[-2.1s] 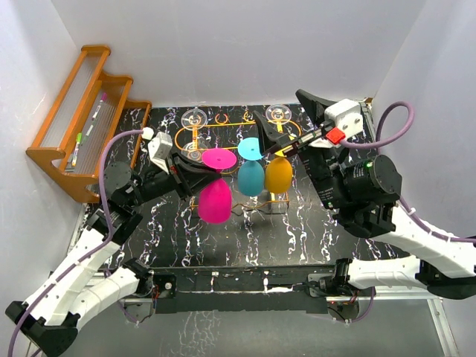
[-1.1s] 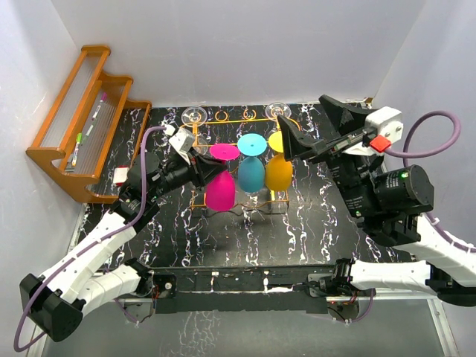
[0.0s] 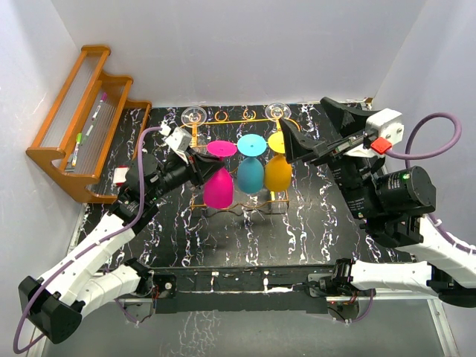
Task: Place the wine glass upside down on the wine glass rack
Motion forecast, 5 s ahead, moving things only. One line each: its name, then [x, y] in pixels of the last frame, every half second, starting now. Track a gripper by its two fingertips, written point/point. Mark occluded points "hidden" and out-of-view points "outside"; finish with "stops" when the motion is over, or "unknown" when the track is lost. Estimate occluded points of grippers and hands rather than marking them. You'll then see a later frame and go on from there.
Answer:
pink wine glass: [219, 178] [216, 178] [214, 178] [216, 177] [216, 177] [217, 177] [222, 176] [221, 167] stops
blue wine glass: [251, 166] [250, 165] [248, 165] [242, 173] [249, 228] [253, 249] [257, 253] [258, 256] [263, 264] [270, 270] [271, 271]
robot's left gripper: [222, 160]/[223, 161] [220, 159]/[222, 161] [218, 158]/[220, 159] [218, 158]/[220, 159] [218, 158]/[220, 159] [218, 158]/[220, 159] [218, 158]/[221, 160] [216, 161]/[220, 164] [207, 165]/[214, 172] [183, 167]/[195, 183] [191, 213]/[194, 230]
robot's right gripper: [282, 116]/[322, 97] [256, 135]/[291, 106] [222, 171]/[239, 141] [223, 165]/[241, 134] [219, 161]/[239, 131] [218, 154]/[241, 127] [216, 151]/[239, 125] [219, 153]/[242, 128] [219, 159]/[242, 134] [224, 168]/[244, 141] [256, 175]/[280, 147]

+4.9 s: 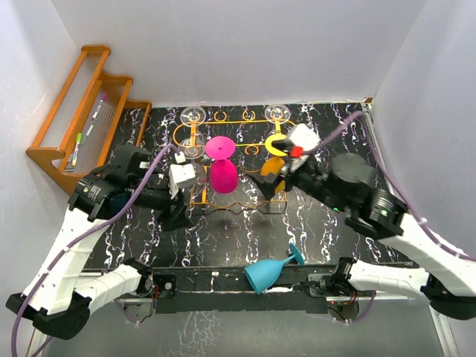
robot's left gripper: [189, 207]/[194, 224] [215, 233]/[211, 252] [245, 247]/[235, 264] [264, 250]/[253, 266] [255, 242]/[236, 263] [256, 251]/[237, 268] [247, 248]/[232, 270] [244, 257]/[232, 281] [251, 258]/[241, 282] [255, 256]/[248, 278] [255, 258]/[253, 269]
robot's right gripper: [246, 172]/[270, 143] [276, 179]/[305, 171] [313, 164]/[339, 173] [331, 165]/[353, 174] [332, 167]/[353, 174] [328, 165]/[351, 169] [327, 166]/[347, 173] [326, 161]/[348, 171] [325, 161]/[347, 171] [338, 162]/[358, 172] [335, 164]/[356, 173]

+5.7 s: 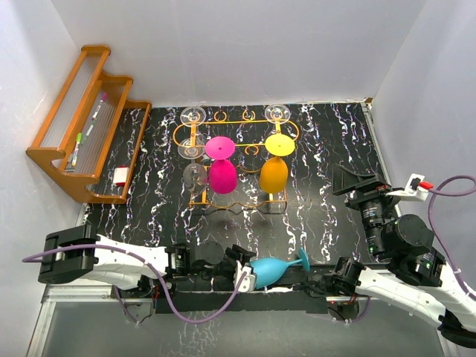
blue wine glass: [276, 268] [280, 270] [271, 242] [255, 204] [249, 179] [253, 163] [259, 161] [258, 161] [258, 162] stops
robot's left gripper: [256, 256]/[254, 267] [263, 258]/[263, 259] [251, 226]/[251, 227] [228, 198]/[229, 199] [221, 167]/[222, 168] [216, 151]/[217, 152] [226, 152]/[227, 153] [226, 153]/[227, 154] [225, 153]/[226, 154] [226, 155]/[227, 156] [227, 157]/[228, 158]
robot's right gripper: [333, 164]/[354, 174] [338, 165]/[357, 175] [343, 162]/[366, 170] [334, 172]/[351, 166] [310, 168]/[328, 147] [259, 173]/[267, 150] [286, 168]/[290, 145] [269, 159]/[273, 144] [266, 158]/[269, 142] [266, 159]/[270, 140] [271, 159]/[276, 139]

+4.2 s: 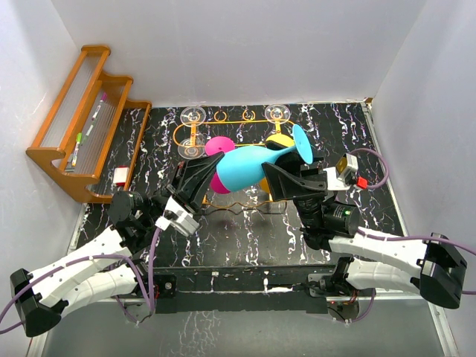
blue wine glass: [259, 163] [260, 166] [260, 164] [257, 161] [298, 158] [305, 160] [279, 169] [252, 177] [249, 178] [249, 175] [249, 172]
robot's left gripper: [226, 155]/[227, 156] [227, 156]/[228, 157] [227, 156]/[228, 157] [224, 153]/[225, 155] [230, 145]/[240, 182] [147, 83]/[181, 111] [101, 84]/[143, 101] [105, 69]/[148, 86] stops
robot's right gripper: [265, 160]/[269, 141] [271, 159]/[276, 139] [266, 157]/[269, 143] [273, 146]/[273, 142] [346, 112]/[349, 107] [248, 180]/[249, 176] [244, 173]/[246, 170] [244, 163]/[247, 161] [245, 162]/[248, 160] [245, 160]/[248, 158] [246, 156]/[249, 155]

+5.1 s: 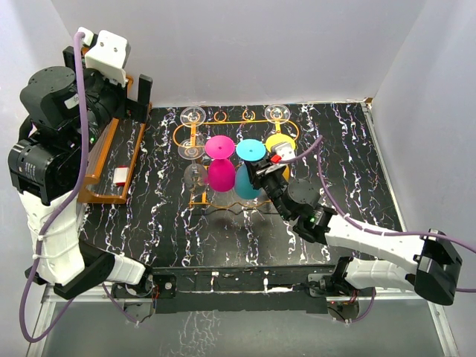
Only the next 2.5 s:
robot's left gripper: [105, 72]/[148, 88] [100, 74]/[144, 89] [90, 77]/[135, 92] [88, 84]/[132, 99] [105, 108]/[141, 120] [100, 126]/[134, 129]
robot's right gripper: [245, 156]/[248, 154] [244, 153]/[251, 150] [234, 161]/[262, 149] [251, 176]/[276, 163] [305, 128]/[341, 129] [383, 101]/[406, 120]

